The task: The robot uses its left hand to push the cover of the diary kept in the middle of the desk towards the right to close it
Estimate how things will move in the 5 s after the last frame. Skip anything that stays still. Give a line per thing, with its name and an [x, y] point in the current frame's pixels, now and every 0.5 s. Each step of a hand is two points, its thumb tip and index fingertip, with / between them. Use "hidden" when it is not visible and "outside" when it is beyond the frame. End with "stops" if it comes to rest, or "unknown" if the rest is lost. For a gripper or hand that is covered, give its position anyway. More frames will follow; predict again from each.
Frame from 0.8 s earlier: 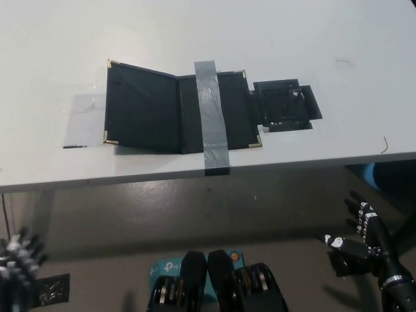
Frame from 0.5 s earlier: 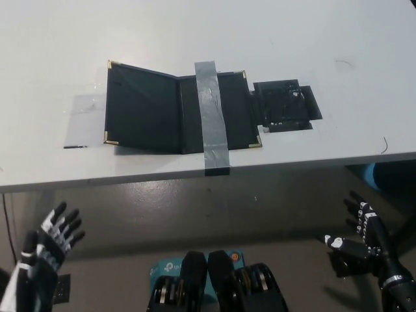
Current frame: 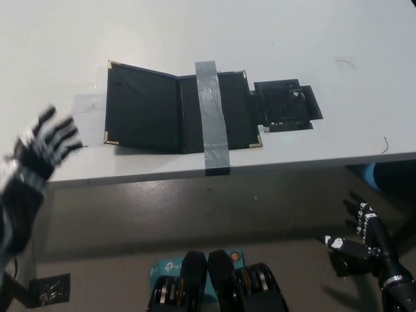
black diary with gold corners: [181, 109] [181, 109] [181, 109] [182, 109] [188, 107] [204, 105] [217, 109] stops
left robot hand: [18, 142]/[52, 108] [22, 115]/[58, 104] [29, 95]/[66, 104] [55, 103]/[88, 117] [93, 99]/[123, 125] [146, 98]/[164, 110] [239, 113]/[236, 104] [273, 130]/[259, 118] [248, 117]/[234, 99] [182, 100]/[184, 68] [35, 180]/[57, 141]
right robot hand: [317, 237]/[351, 192] [316, 238]/[350, 193] [315, 239]/[349, 194] [314, 238]/[348, 193] [312, 237]/[345, 191] [310, 236]/[343, 189] [308, 237]/[340, 190] [306, 239]/[337, 191] [306, 242]/[337, 195] [306, 244]/[337, 196] [306, 244]/[338, 198]

